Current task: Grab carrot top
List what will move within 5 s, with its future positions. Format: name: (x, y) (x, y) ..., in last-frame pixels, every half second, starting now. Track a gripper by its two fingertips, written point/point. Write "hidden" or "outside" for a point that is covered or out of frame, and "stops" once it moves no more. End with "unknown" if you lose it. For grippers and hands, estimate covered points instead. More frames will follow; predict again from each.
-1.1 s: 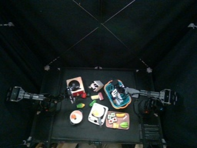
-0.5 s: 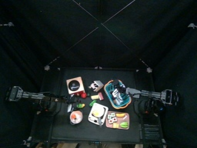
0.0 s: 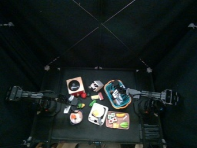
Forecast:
robot's left gripper: (80, 107)/(77, 114) (76, 110)/(74, 117) (78, 114)/(75, 121) (78, 115)/(75, 122) (77, 115)/(74, 122) (77, 114)/(74, 121) (77, 112)/(74, 119) (76, 113)/(74, 121) stops

